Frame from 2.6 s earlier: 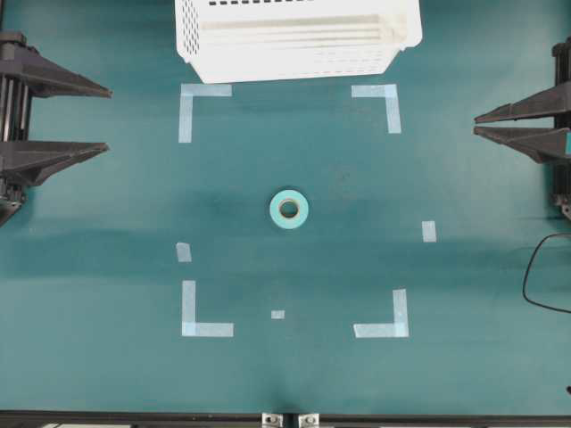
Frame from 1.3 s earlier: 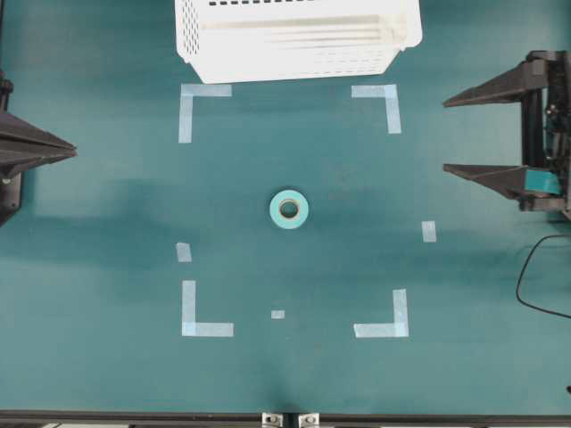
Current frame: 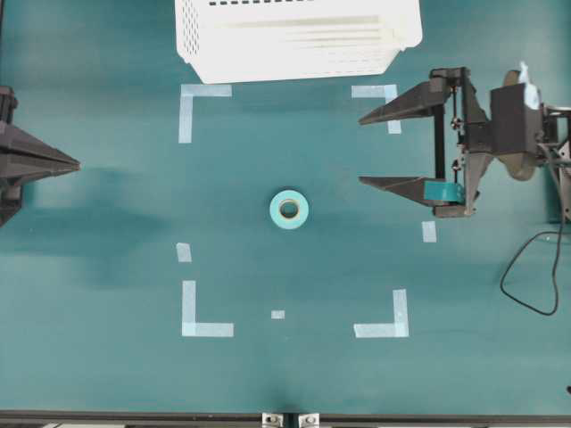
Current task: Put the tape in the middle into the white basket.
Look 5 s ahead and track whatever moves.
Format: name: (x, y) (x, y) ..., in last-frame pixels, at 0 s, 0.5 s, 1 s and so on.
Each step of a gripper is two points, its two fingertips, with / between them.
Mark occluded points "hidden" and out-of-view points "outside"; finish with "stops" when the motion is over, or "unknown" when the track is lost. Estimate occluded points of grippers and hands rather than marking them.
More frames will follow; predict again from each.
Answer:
robot's right gripper: (369, 186)/(367, 116) (344, 195)/(344, 130) (324, 209)/(325, 147) (314, 219)/(314, 159) (303, 226)/(305, 168) (295, 232)/(299, 176) (291, 233)/(295, 178) (288, 235)/(293, 181) (284, 236)/(290, 183) (286, 236)/(291, 183) (285, 227)/(289, 191)

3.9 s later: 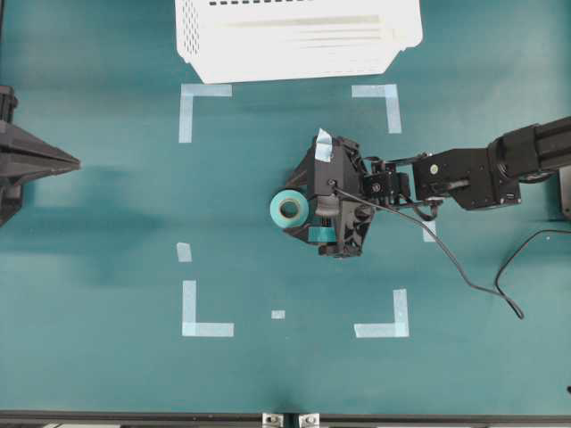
teal tape roll: (289, 209) (289, 208) (289, 207) (287, 207) (286, 202) (289, 193) (291, 181) (294, 155) (304, 99) (316, 47) (333, 12)
robot's right gripper: (284, 236)/(289, 183) (286, 236)/(291, 183) (286, 227)/(290, 191) (285, 227)/(289, 191) (281, 222)/(285, 184) (286, 216)/(290, 175) (287, 212)/(290, 169) (287, 178)/(295, 136) (296, 112)/(309, 74) (306, 62)/(324, 27) (321, 23)/outside

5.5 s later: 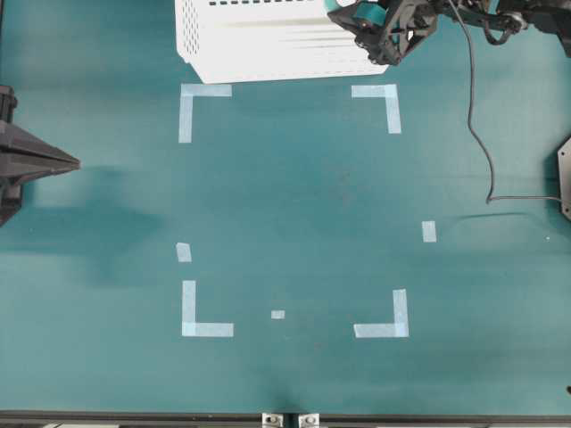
teal tape roll: (345, 0) (343, 8) (336, 39) stops
robot's right gripper: (333, 9)/outside (326, 15)/outside (322, 15)/outside (307, 116)/(323, 57) (316, 154)/(325, 93) (356, 157)/(362, 93) (411, 160)/(414, 95) (463, 164)/(464, 99) (491, 169)/(491, 106) (498, 176)/(498, 115) (497, 179)/(499, 121)

